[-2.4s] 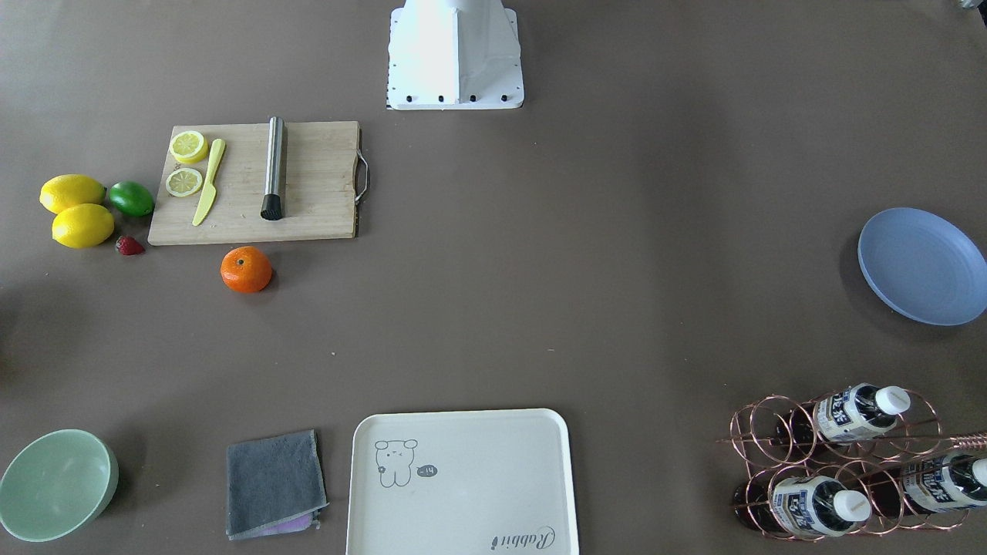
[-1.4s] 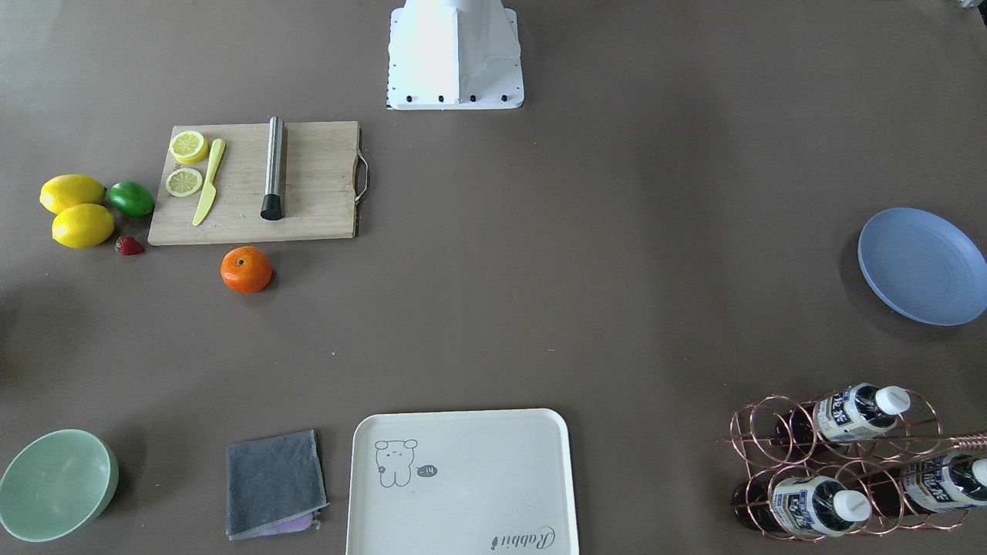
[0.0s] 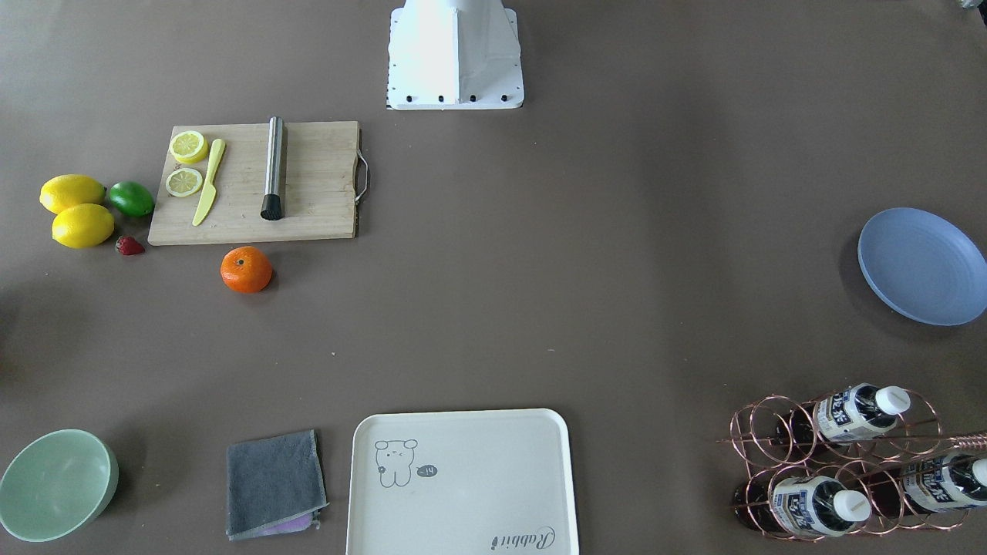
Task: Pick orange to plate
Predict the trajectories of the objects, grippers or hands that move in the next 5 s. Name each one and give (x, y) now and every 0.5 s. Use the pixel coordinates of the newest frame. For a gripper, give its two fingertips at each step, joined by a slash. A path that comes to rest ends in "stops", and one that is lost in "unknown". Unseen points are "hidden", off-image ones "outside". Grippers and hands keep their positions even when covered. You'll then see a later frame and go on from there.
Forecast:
blue plate: (924, 267) (924, 267) (924, 267) (924, 267) (924, 267) (924, 267) (920, 268) (899, 275) (877, 282) (758, 272) (632, 257)
robot's left gripper: outside outside outside outside outside/(983, 246) outside/(958, 254) outside/(948, 257) (975, 258)/(954, 258) (953, 266)/(949, 266) (837, 253)/(835, 253) (656, 232)/(655, 232)
robot's right gripper: outside outside outside outside outside outside outside outside outside (30, 252)/outside (186, 263)/(127, 280)

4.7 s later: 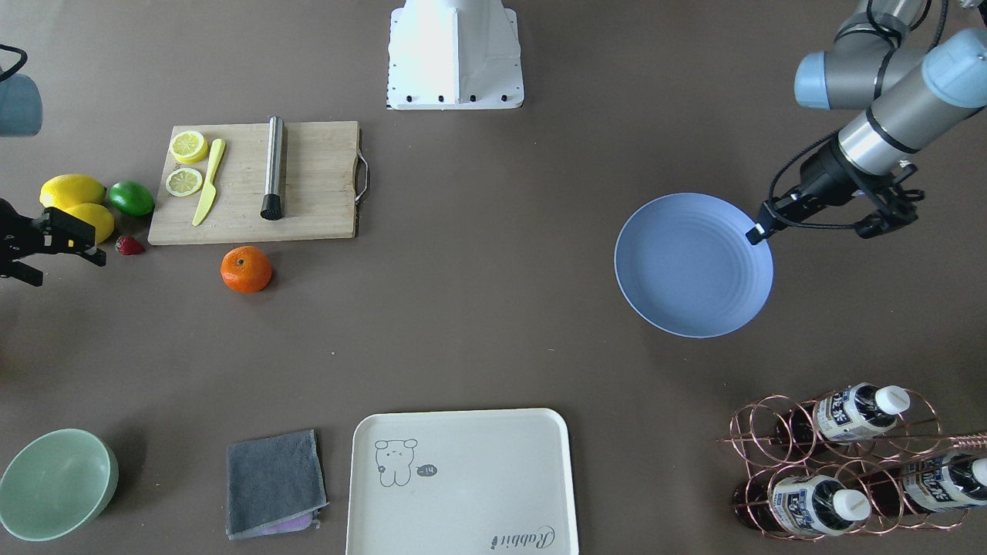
blue plate: (694, 265) (591, 252) (493, 240) (467, 233) (455, 227) stops
orange: (247, 270) (247, 270) (247, 270) (247, 270) (247, 270) (247, 270) (294, 255) (357, 234) (420, 214) (443, 214) (446, 217)
robot's left gripper: (760, 241)/(758, 241) (606, 228)/(604, 228) (552, 218)/(550, 218) (525, 212)/(523, 213) (515, 210)/(513, 210) (525, 207)/(499, 210) (536, 206)/(494, 211) (542, 211)/(499, 214) (616, 234)/(572, 237) (635, 238)/(590, 239) (633, 237)/(588, 238)
robot's right gripper: (96, 261)/(36, 280) (227, 260)/(170, 275) (271, 254)/(215, 267) (271, 254)/(216, 266) (267, 256)/(212, 267) (270, 258)/(216, 267) (270, 262)/(227, 270) (333, 235)/(290, 243) (444, 198)/(404, 204) (466, 208)/(427, 213) (469, 212)/(426, 216)

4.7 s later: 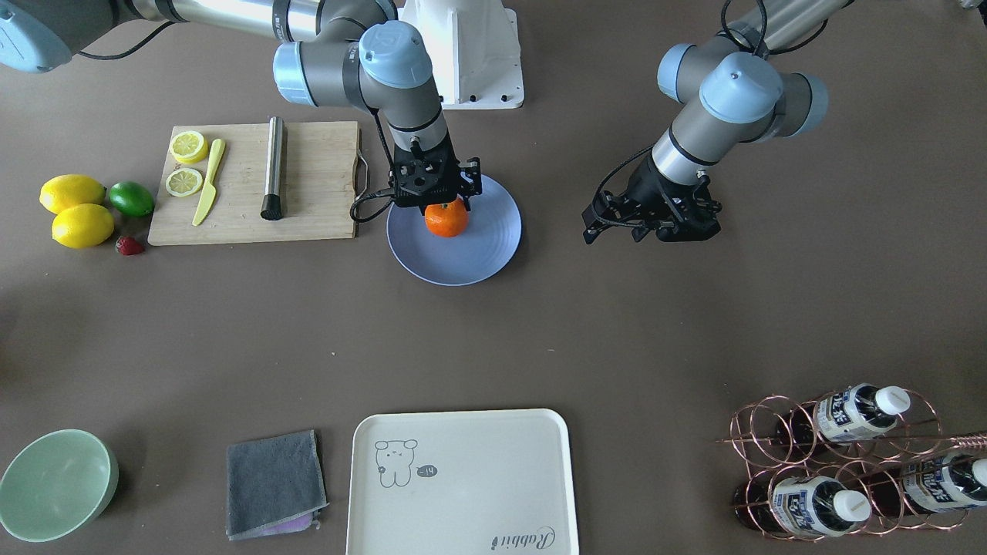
robot's left gripper: (634, 238)/(589, 239) (634, 236)/(589, 237) (689, 229)/(643, 226) (851, 231)/(803, 221) (970, 206)/(921, 195) outside/(981, 173) outside outside outside stops
robot's right gripper: (467, 210)/(428, 215) (474, 208)/(424, 214) (410, 211)/(355, 218) (226, 231)/(164, 241) (39, 214)/outside outside outside stops

